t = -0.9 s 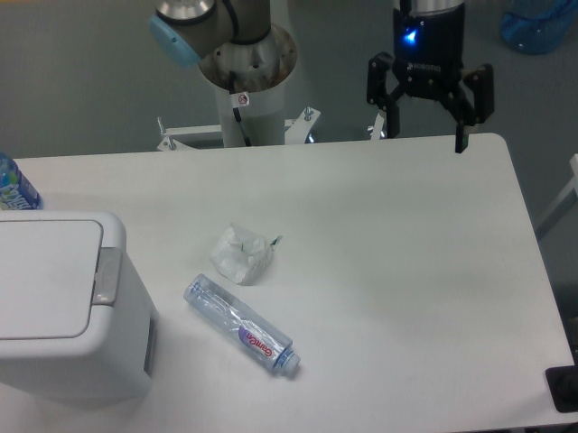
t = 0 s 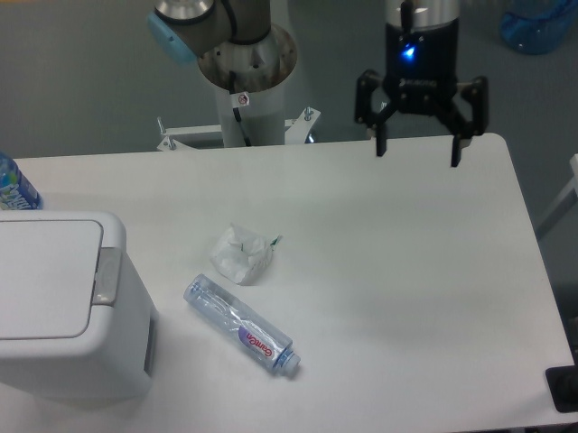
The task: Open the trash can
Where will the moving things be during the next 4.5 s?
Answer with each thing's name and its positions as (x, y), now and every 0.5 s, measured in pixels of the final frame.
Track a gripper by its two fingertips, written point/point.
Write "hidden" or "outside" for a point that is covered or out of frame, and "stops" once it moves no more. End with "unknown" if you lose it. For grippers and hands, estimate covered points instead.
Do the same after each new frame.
gripper: (447, 186)/(378, 176) (382, 224)/(309, 220) (287, 273)/(213, 269) (242, 297)/(167, 294) (222, 303)/(147, 301) (200, 313)/(125, 309) (188, 312)/(114, 307) (182, 312)/(108, 306) stops

